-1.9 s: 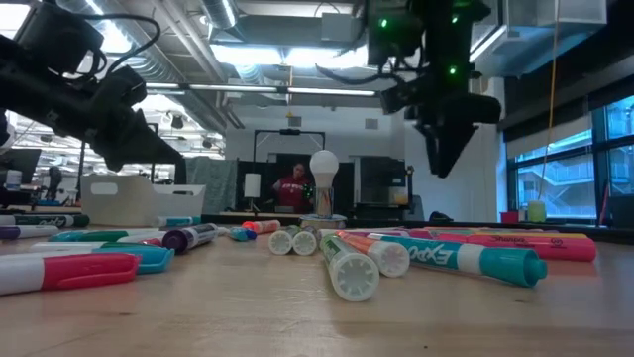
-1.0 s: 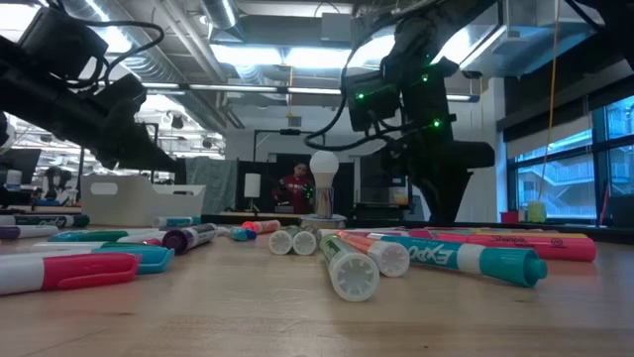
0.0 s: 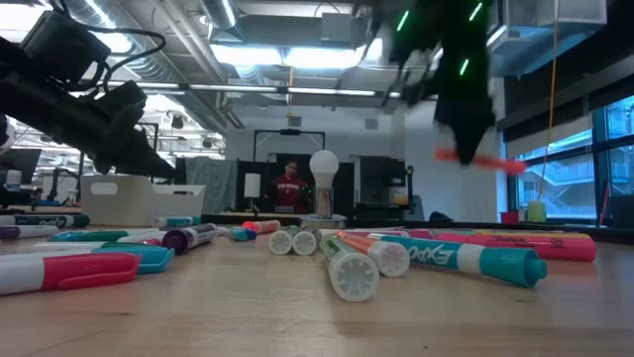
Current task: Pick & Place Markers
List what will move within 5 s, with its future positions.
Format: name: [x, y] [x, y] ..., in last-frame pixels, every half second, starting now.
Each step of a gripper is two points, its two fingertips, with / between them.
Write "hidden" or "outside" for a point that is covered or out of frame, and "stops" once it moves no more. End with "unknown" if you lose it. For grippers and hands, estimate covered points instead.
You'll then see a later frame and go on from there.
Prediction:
yellow highlighter: [500, 234] [500, 234] [500, 234] [500, 234] [500, 234] [510, 219] [533, 180] [557, 142] [622, 79] hidden hidden
robot's left gripper: [176, 174]/[176, 174] [176, 176]/[176, 176] [176, 172]/[176, 172] [183, 159]/[183, 159] [187, 148]/[188, 148] [179, 166]/[179, 166] [179, 166]/[180, 165] [179, 166]/[179, 166] [181, 152]/[181, 152] [185, 129]/[185, 128] [186, 129]/[186, 129]
robot's right gripper: [465, 162]/[465, 159] outside outside outside [515, 166]/[507, 157] [508, 230]/[496, 226] [502, 243]/[501, 241] [498, 171]/[501, 170] outside outside outside

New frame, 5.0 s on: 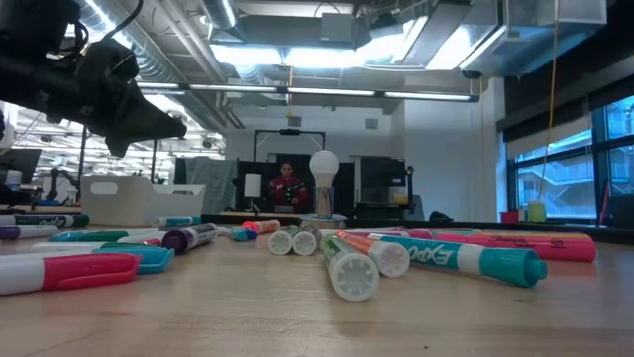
purple highlighter: hidden hidden hidden hidden hidden hidden [555, 81] [628, 65] hidden hidden hidden
robot's left gripper: [186, 129]/[186, 129] [186, 131]/[186, 131] [187, 126]/[187, 126] [187, 126]/[187, 121] [186, 131]/[186, 127] [185, 138]/[186, 134] [180, 157]/[181, 153] [178, 159]/[178, 154] [179, 159]/[179, 152] [186, 142]/[186, 137] [184, 148]/[184, 143]
robot's right gripper: outside [523, 148]/[520, 145] [478, 177]/[473, 175] [550, 215]/[538, 212] [561, 262]/[542, 256] [544, 204]/[540, 203] [548, 89]/[556, 90] outside outside [536, 135]/[532, 128] [535, 201]/[522, 194]

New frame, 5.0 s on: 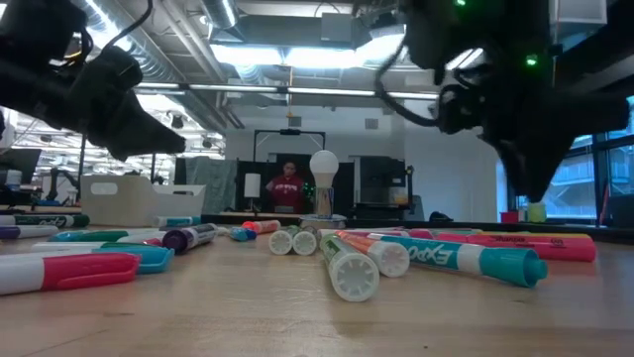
yellow highlighter: [527, 240] [527, 240] [538, 240] [540, 88] hidden hidden hidden hidden hidden hidden hidden
pink Sharpie highlighter: [517, 245] [517, 245] [517, 245] [517, 245] [517, 245] [517, 245] [517, 245] [517, 245] [517, 245] [525, 244] [604, 63]
mint green highlighter: [436, 234] [436, 234] [426, 233] [390, 230] [397, 231] [406, 231] [399, 231] stops
pink highlighter: [391, 233] [391, 233] [381, 232] [347, 229] [349, 229] [361, 229] stops
green Expo marker: [284, 239] [284, 239] [284, 239] [267, 239] [234, 237] [250, 237] [245, 237] stops
purple Expo marker: [359, 236] [359, 236] [355, 235] [327, 233] stops
robot's left gripper: [184, 148]/[184, 143] [180, 158]/[180, 154] [180, 158]/[181, 154] [178, 162]/[179, 157] [168, 179]/[168, 175] [169, 178]/[170, 174] [169, 179]/[170, 174] [169, 179]/[170, 175] [164, 185]/[165, 181] stops
robot's right gripper: [535, 201]/[522, 194] [565, 245]/[547, 240] [569, 255]/[565, 254] [568, 86]/[568, 93] outside outside outside [523, 163]/[519, 165] [551, 283]/[531, 269] [542, 256]/[536, 253] outside

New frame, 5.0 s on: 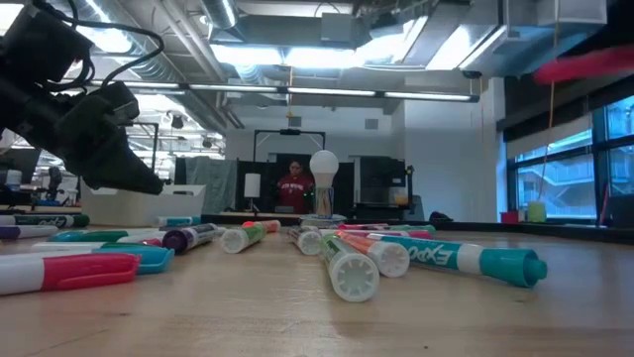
mint green highlighter: [399, 231] [399, 231] [399, 231] [399, 231] [399, 231] [399, 231] [406, 231] [444, 221] [503, 169] [622, 72] hidden
pink highlighter: [361, 229] [361, 229] [361, 229] [361, 229] [361, 229] [361, 229] [353, 229] [320, 228] [294, 227] [279, 226] [279, 226]
purple Expo marker: [327, 233] [327, 233] [327, 233] [327, 233] [327, 233] [327, 233] [323, 233] [301, 232] [269, 231] [283, 231] [289, 231]
robot's right gripper: outside outside outside [496, 140]/[476, 130] [418, 173]/[410, 170] [422, 210]/[413, 210] [434, 247]/[423, 246] [472, 246]/[470, 245] [525, 179]/[523, 178] outside outside

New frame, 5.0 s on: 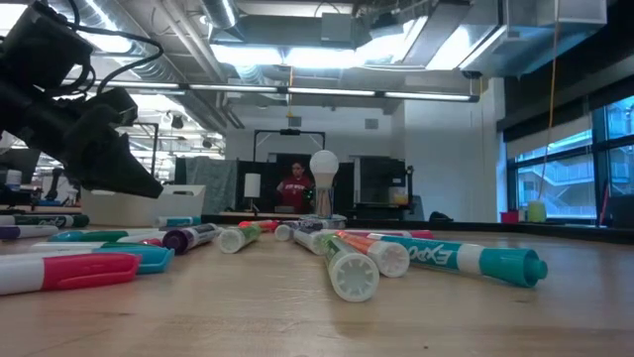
mint green highlighter: hidden hidden [624, 259] [616, 263] [619, 265] [609, 100] hidden hidden hidden hidden hidden
robot's left gripper: [160, 193]/[162, 189] [169, 180]/[171, 175] [171, 174]/[175, 170] [171, 177]/[173, 172] [171, 176]/[173, 172] [171, 177]/[173, 172] [171, 176]/[174, 171] [171, 175]/[174, 171] [172, 168]/[177, 163] [198, 151]/[204, 147] [274, 184]/[280, 184]
robot's right gripper: outside outside outside outside outside [630, 112]/outside outside outside outside [480, 83]/[490, 87] [409, 91]/[418, 92]

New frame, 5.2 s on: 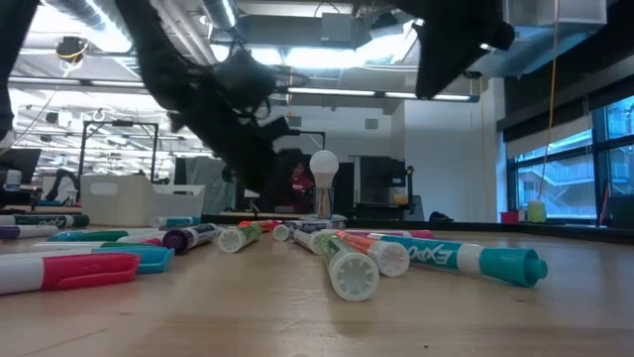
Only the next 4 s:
pink highlighter: [279, 226] [287, 226] [292, 216] [311, 159] [329, 103] [414, 76] [516, 57] [597, 42] hidden
robot's left gripper: [290, 200]/[297, 201] [295, 235]/[303, 237] [298, 214]/[301, 214] [333, 142]/[336, 138] [348, 85]/[349, 78] [350, 67]/[350, 59] [336, 131]/[340, 121] [324, 159]/[329, 156] [318, 165]/[324, 165]
robot's right gripper: [419, 97]/[427, 98] [429, 100]/[437, 100] [418, 114]/[427, 113] [391, 142]/[408, 150] [358, 72]/[371, 96] [338, 48]/[341, 58] [376, 34]/[379, 41] [617, 13]/[615, 23] outside

